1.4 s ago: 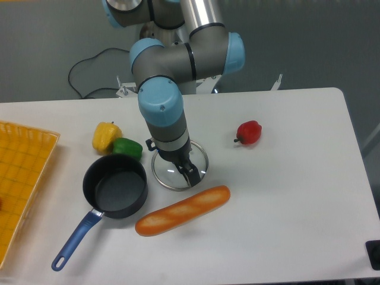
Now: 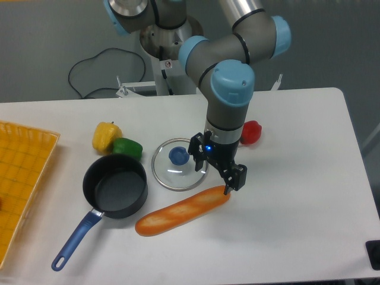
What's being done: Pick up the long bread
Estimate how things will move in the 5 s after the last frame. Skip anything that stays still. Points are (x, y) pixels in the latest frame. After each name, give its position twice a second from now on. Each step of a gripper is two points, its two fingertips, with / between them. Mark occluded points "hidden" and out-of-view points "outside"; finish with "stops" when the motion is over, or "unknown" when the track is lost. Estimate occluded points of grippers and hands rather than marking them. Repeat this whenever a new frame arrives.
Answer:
gripper: (228, 192)/(201, 170) (221, 191)/(195, 170) (220, 194)/(196, 172) (224, 196)/(201, 174) (224, 200)/(202, 179) (226, 205)/(204, 183) (226, 207)/(205, 185) stops

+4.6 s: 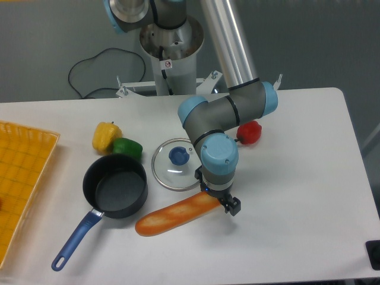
long bread loaf: (183, 211) (183, 211) (183, 211) (183, 211) (184, 211) (185, 210) (190, 210) (195, 203) (197, 196) (198, 190) (199, 186)
gripper: (227, 210)/(206, 188) (226, 208)/(205, 186) (225, 209)/(205, 187) (226, 210)/(206, 189) (223, 206)/(210, 192) (222, 204)/(214, 196) (225, 202)/(218, 195) (231, 195)/(224, 187) (235, 186)/(227, 177) (239, 178)/(231, 170) (241, 176)/(233, 168)

